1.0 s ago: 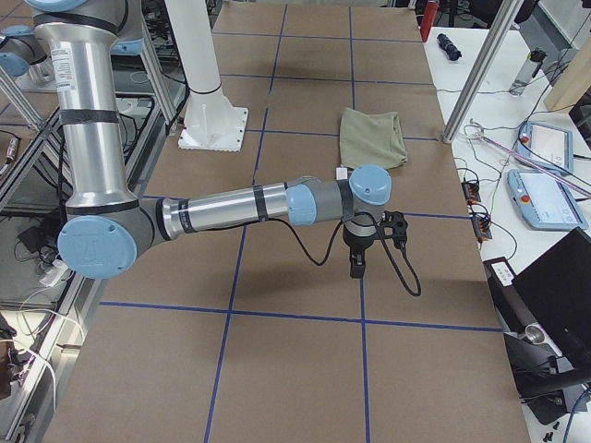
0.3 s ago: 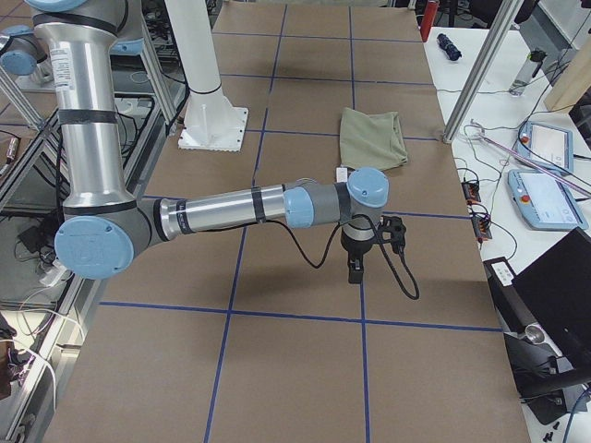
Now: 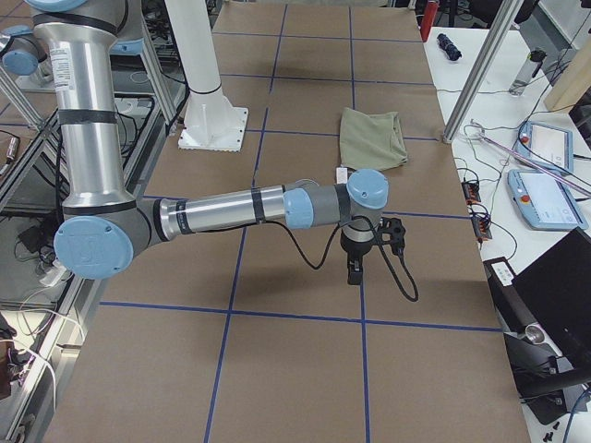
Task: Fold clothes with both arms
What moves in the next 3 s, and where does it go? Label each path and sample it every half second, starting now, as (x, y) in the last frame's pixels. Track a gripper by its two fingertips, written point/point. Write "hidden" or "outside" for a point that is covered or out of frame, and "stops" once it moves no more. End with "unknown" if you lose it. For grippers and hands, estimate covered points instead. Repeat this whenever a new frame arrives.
robot's right gripper: (350, 253)/(352, 282) (349, 255)/(350, 284) (348, 256)/(349, 286) (343, 260)/(343, 289) (340, 261)/(339, 291) stops

